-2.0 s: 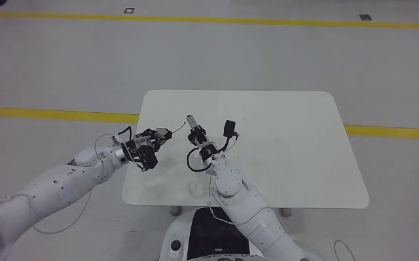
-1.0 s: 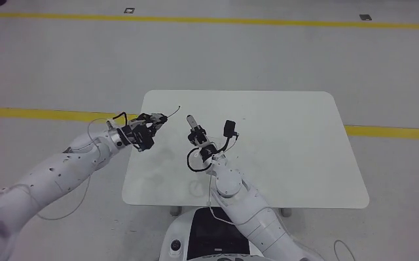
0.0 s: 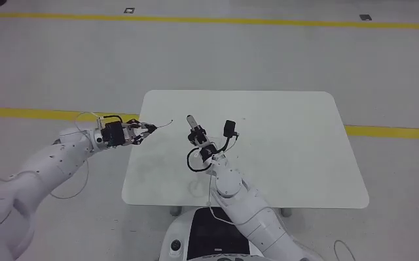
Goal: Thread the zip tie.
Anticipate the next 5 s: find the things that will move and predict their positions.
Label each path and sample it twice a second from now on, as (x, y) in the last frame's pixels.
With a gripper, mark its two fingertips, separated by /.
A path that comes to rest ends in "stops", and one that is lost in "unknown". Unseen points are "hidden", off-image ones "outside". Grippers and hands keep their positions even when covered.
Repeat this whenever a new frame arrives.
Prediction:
black zip tie: (160, 127) (161, 132) (162, 133) (163, 133) (164, 134) (166, 134) (170, 129) (175, 123) (176, 126) (178, 118) (183, 121)
robot's left gripper: (156, 127)/(156, 128) (158, 134)/(158, 134) (158, 134)/(158, 134) (158, 134)/(158, 134) (158, 134)/(158, 134) (159, 134)/(159, 134) (177, 127)/(177, 128) (173, 122)/(174, 122) (171, 129)/(171, 129) (176, 118)/(176, 118) (182, 120)/(182, 121)
robot's right gripper: (189, 115)/(194, 133) (189, 115)/(194, 133) (190, 115)/(194, 132) (188, 122)/(202, 128) (196, 118)/(207, 126) (211, 121)/(219, 129) stops

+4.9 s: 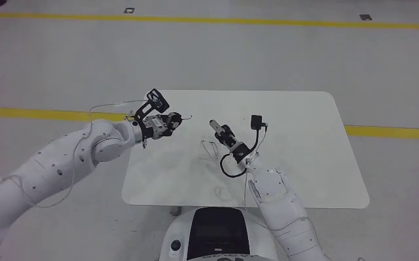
black zip tie: (182, 119) (188, 128) (189, 131) (186, 136) (184, 141) (182, 144) (181, 137) (182, 133) (181, 136) (180, 139) (180, 142)
robot's left gripper: (181, 119)/(181, 120) (187, 128)/(187, 128) (188, 132)/(188, 132) (186, 132)/(186, 132) (182, 141)/(182, 141) (179, 144)/(179, 143) (180, 136)/(180, 136) (180, 134)/(180, 134) (178, 137)/(178, 136) (179, 144)/(179, 144) (176, 143)/(176, 143)
robot's right gripper: (211, 121)/(219, 129) (211, 121)/(219, 129) (211, 121)/(219, 129) (211, 121)/(219, 129) (211, 121)/(219, 129) (211, 121)/(219, 129) (193, 136)/(206, 140) (192, 134)/(200, 142) (195, 135)/(197, 147) (199, 133)/(194, 150) (195, 139)/(192, 149)

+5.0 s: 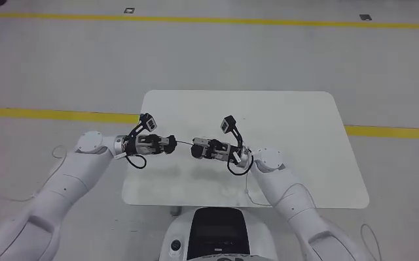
black zip tie: (180, 142) (180, 142) (180, 143) (180, 144) (181, 143) (180, 145) (177, 148) (176, 149) (175, 151) stops
robot's left gripper: (176, 143)/(176, 143) (177, 143)/(176, 143) (176, 144)/(176, 144) (176, 145)/(176, 144) (175, 154)/(170, 134) (176, 157)/(172, 136) (179, 161)/(176, 141) (186, 166)/(179, 147) (186, 167)/(178, 148) (184, 161)/(180, 150) (185, 159)/(181, 150)
robot's right gripper: (195, 139)/(192, 149) (192, 144)/(191, 148) (193, 144)/(192, 146) (193, 144)/(193, 145) (195, 142)/(195, 142) (194, 144)/(194, 144) (191, 147)/(191, 148) (190, 149)/(190, 150) (188, 150)/(188, 150) (188, 150)/(188, 150) (187, 154)/(187, 154)

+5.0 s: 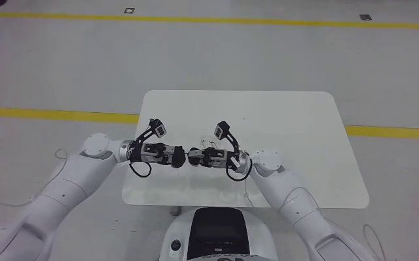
black zip tie: (174, 154) (173, 154) (173, 154) (173, 154) (173, 155) (172, 153) (170, 151) (168, 147) (167, 143) stops
robot's left gripper: (185, 159)/(181, 150) (184, 157)/(182, 151) (185, 156)/(184, 152) (185, 156)/(185, 153) (186, 156)/(185, 154) (186, 155)/(186, 154) (186, 155)/(186, 155) (180, 145)/(180, 145) stops
robot's right gripper: (187, 154)/(187, 154) (187, 154)/(187, 155) (187, 154)/(187, 154) (186, 155)/(186, 155) (186, 155)/(186, 155) (187, 152)/(187, 153) (200, 139)/(192, 158) stops

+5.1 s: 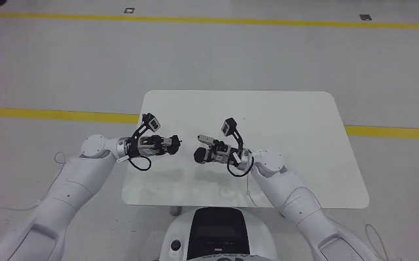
robot's right gripper: (200, 136)/(195, 155) (197, 132)/(212, 147) (193, 133)/(216, 142) (187, 136)/(216, 140) (190, 140)/(220, 137) (187, 145)/(218, 137) (189, 150)/(220, 141) (188, 152)/(217, 140) (201, 147)/(209, 144) (207, 149)/(207, 149) (208, 154)/(208, 154)

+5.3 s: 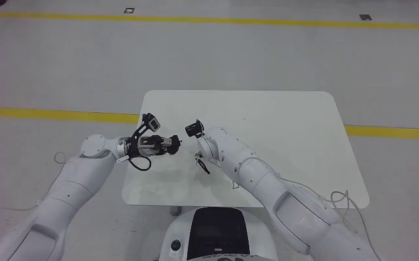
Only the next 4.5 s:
black zip tie: hidden hidden hidden hidden hidden hidden hidden (204, 145) (201, 137) (201, 129)
robot's right gripper: (206, 153)/(206, 153) (200, 155)/(210, 150) (203, 154)/(208, 152) (205, 154)/(206, 153) (206, 154)/(206, 154) (204, 149)/(204, 149) (203, 149)/(204, 148) (204, 145)/(204, 145) (201, 137)/(201, 137) (200, 129)/(201, 129)

